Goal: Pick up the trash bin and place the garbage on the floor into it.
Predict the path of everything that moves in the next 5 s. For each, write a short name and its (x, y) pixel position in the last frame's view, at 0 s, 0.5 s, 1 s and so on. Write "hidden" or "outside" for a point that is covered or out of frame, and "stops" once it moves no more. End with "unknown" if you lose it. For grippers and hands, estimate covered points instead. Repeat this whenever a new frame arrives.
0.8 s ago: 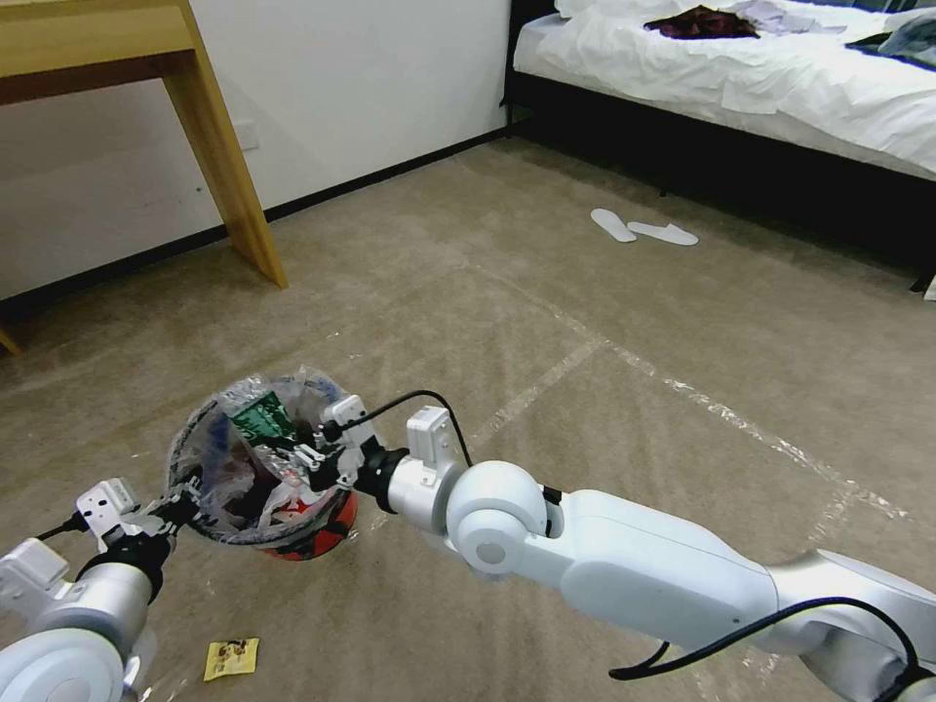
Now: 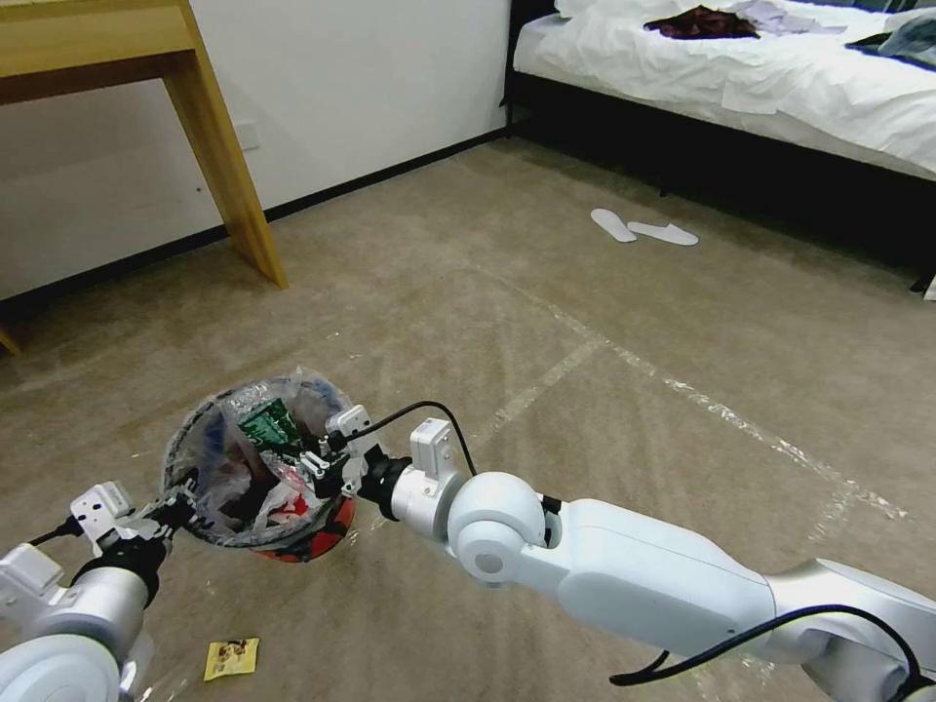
plastic bottle with green label: (273, 433) (268, 429) (278, 436) (266, 468) (265, 481) (266, 478) (265, 477) (252, 481) stops
robot's left gripper: (187, 482) (186, 484) (186, 481) (187, 481) (186, 481) (184, 481) (180, 481) (167, 483) stops
robot's right gripper: (291, 443) (287, 439) (297, 449) (299, 454) (303, 453) (292, 379) (367, 255) (688, 248) (752, 350) (723, 381) (714, 385)

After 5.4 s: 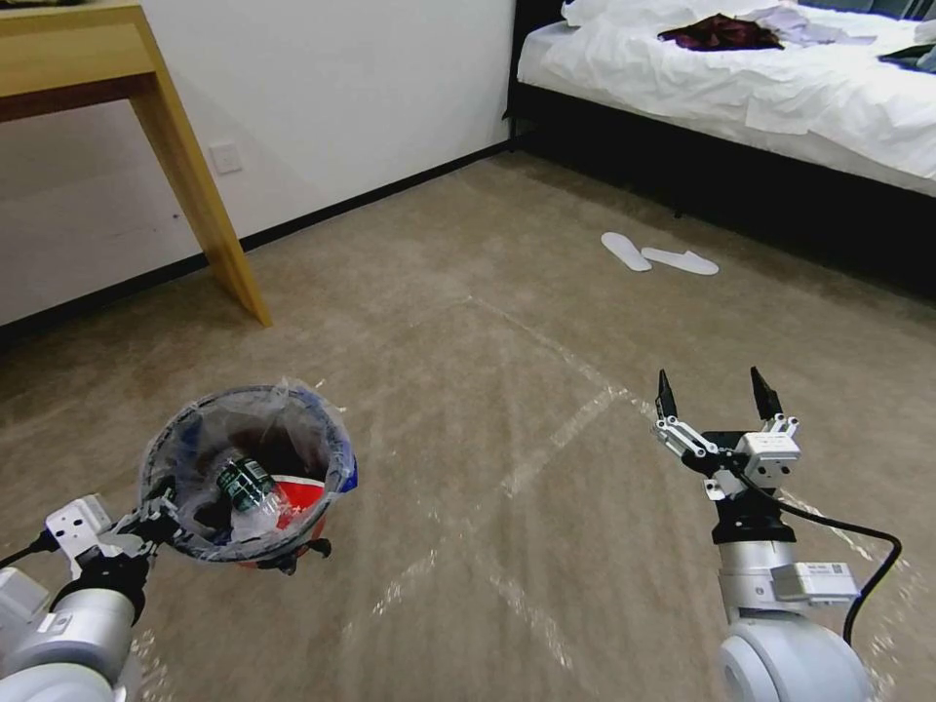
robot's right gripper: (714, 386) (710, 389) (701, 392) (699, 393) (696, 393) (696, 395) (697, 397) (689, 395) (685, 400) (687, 410) (706, 406)

